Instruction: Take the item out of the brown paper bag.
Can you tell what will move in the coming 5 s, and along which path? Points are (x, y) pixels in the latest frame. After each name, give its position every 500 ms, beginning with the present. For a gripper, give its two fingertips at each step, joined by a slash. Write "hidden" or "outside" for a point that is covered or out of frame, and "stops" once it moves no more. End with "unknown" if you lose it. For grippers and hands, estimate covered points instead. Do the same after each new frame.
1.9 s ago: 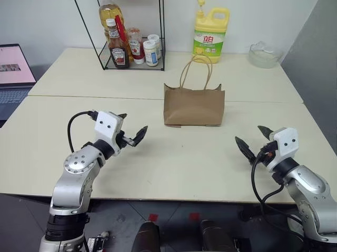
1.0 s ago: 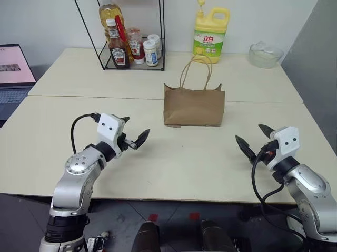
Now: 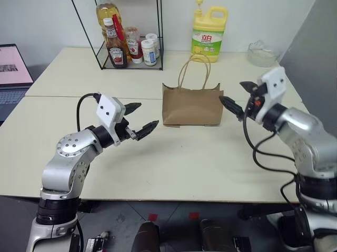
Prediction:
brown paper bag: (194, 104) (194, 104) (193, 103) (191, 101) (183, 96) (167, 92) (161, 94) (157, 101) (157, 104) (159, 105) (160, 106)
left gripper: (142, 103)/(159, 121) (144, 102)/(161, 120) (144, 102)/(161, 121) (143, 104)/(160, 122) (130, 107)/(148, 123) (119, 109)/(138, 123) (115, 108)/(134, 121) (116, 109)/(135, 122) (116, 109)/(135, 122) (118, 109)/(137, 123) (119, 108)/(138, 121)
right gripper: (240, 83)/(219, 97) (216, 71)/(200, 80) (207, 66)/(198, 71) (197, 59)/(195, 60) (183, 48)/(180, 50) (164, 43)/(162, 44) (155, 46)/(153, 48) (150, 53)/(148, 55) (151, 59)/(149, 61) (155, 61)/(153, 63) (160, 61)/(154, 69)

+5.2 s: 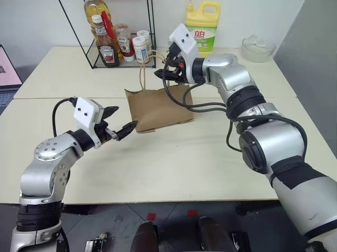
brown paper bag: (160, 106) (161, 106) (163, 106) (165, 107) (168, 113) (174, 130) (178, 137) (178, 136) (179, 136) (179, 135) (177, 134)
left gripper: (119, 107)/(138, 121) (115, 88)/(125, 97) (114, 72)/(116, 75) (131, 85)/(134, 87) (146, 102)/(148, 104) (149, 133)/(149, 137) (163, 138)/(157, 151) (174, 145)/(168, 157) (185, 153)/(178, 163) (193, 159)/(186, 167) (188, 157)/(187, 159)
right gripper: (162, 61)/(154, 73) (186, 85)/(177, 99) (205, 111)/(197, 126) (212, 118)/(203, 133) (217, 126)/(208, 141) (217, 136)/(210, 152) (216, 145)/(210, 162) (216, 149)/(209, 167) (216, 154)/(209, 172) (216, 159)/(210, 177) (216, 167)/(212, 186)

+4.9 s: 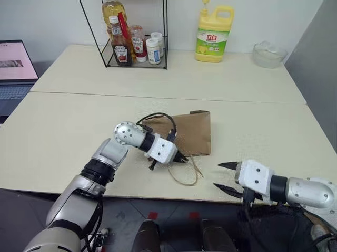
brown paper bag: (177, 134) (177, 131) (177, 132) (177, 132) (177, 132) (182, 131) stops
left gripper: (188, 160)/(186, 162) (189, 146)/(188, 149) (188, 149)/(187, 151) (189, 149)/(187, 152) (185, 143)/(185, 146) (190, 114)/(189, 117) (189, 101)/(188, 103) (190, 92)/(190, 95) (195, 96)/(194, 98) (194, 98)/(193, 100) (191, 98)/(191, 100)
right gripper: (218, 165)/(213, 183) (206, 178)/(207, 196) (187, 170)/(190, 185) (185, 172)/(187, 186) (187, 178)/(188, 181) (189, 178)/(190, 181) (191, 179)/(192, 182) (196, 176)/(197, 182) (196, 157)/(195, 170) (184, 132)/(181, 146) (175, 133)/(174, 146)

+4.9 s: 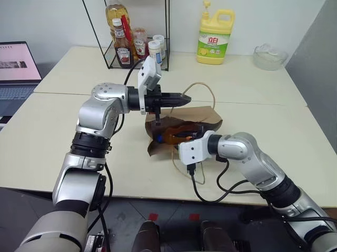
brown paper bag: (183, 132) (183, 133) (183, 133) (182, 133) (181, 132) (182, 131) (182, 128) (182, 127) (184, 125) (182, 125) (182, 124)
orange soda bottle with blue cap: (183, 135) (182, 135) (182, 136) (181, 137) (181, 139) (182, 134) (187, 114) (220, 74) (275, 106) (269, 137) (270, 136)
left gripper: (191, 98)/(191, 101) (191, 97)/(191, 99) (192, 96)/(191, 99) (192, 96)/(192, 99) (190, 94)/(190, 97) (189, 93)/(188, 96) (189, 93)/(188, 96) (189, 93)/(189, 96) (191, 92)/(190, 94) (192, 92)/(191, 94) (190, 90)/(190, 92)
right gripper: (175, 134)/(174, 146) (172, 128)/(172, 145) (173, 130)/(172, 145) (174, 131)/(173, 145) (176, 132)/(175, 147) (181, 126)/(181, 142) (189, 100)/(184, 124) (225, 59)/(212, 83) (275, 93)/(265, 111) (264, 128)/(264, 144) (258, 120)/(256, 145)

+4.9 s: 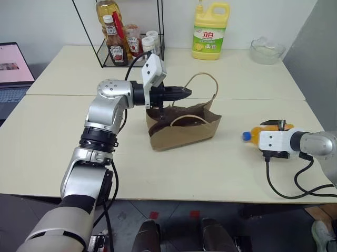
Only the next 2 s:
brown paper bag: (183, 124) (180, 120) (178, 116) (177, 113) (177, 112)
left gripper: (192, 91)/(191, 93) (186, 84)/(186, 88) (175, 77)/(177, 83) (151, 71)/(157, 79) (127, 86)/(135, 93)
right gripper: (260, 124)/(260, 149) (248, 102)/(241, 132) (240, 91)/(230, 123) (244, 94)/(232, 123) (247, 99)/(231, 124)

